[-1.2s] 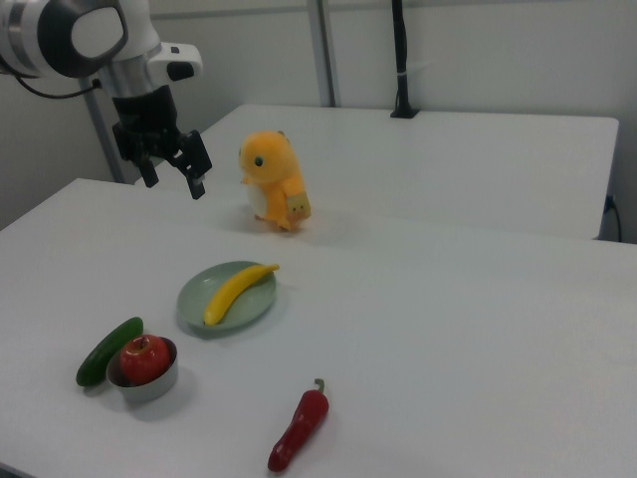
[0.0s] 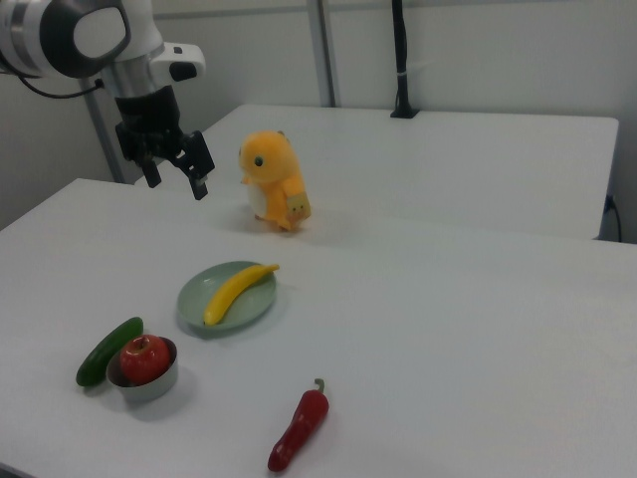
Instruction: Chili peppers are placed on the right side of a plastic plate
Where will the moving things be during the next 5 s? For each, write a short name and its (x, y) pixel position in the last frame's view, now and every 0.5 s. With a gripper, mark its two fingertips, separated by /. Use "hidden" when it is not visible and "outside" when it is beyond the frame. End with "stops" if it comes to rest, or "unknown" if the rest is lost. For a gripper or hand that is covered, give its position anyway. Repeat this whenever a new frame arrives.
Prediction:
red chili pepper: (300, 427) (300, 427) (300, 427) (300, 427) (300, 427) (300, 427) (300, 427) (300, 427) (302, 396) (306, 347) (310, 298)
gripper: (201, 197)/(159, 186) (201, 197)/(159, 187) (204, 199)/(160, 190) (239, 204)/(190, 197) (276, 241)/(224, 233) (308, 316)/(257, 304) (326, 381)/(276, 366) (335, 425)/(287, 413) (324, 433)/(301, 427) (336, 398)/(314, 393) (331, 304)/(309, 298)

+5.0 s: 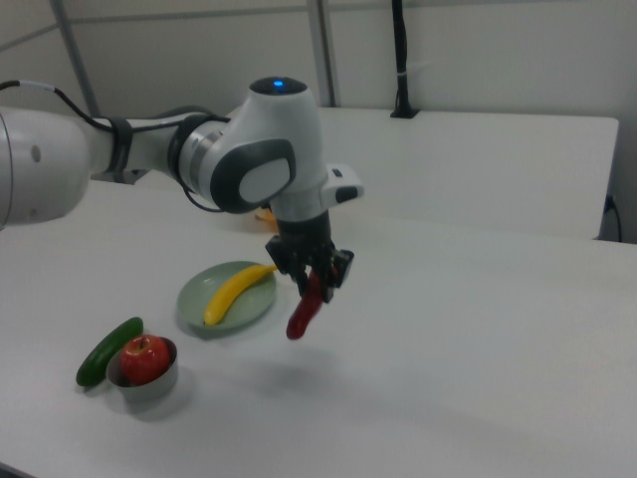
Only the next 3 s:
red chili pepper: (310, 298) (305, 301) (300, 304) stops
gripper: (331, 304)/(309, 298) (310, 288)/(290, 283) (306, 305)/(287, 300) (318, 300)/(280, 291) (318, 260)/(275, 251) (262, 182)/(219, 165) (179, 168)/(139, 148)

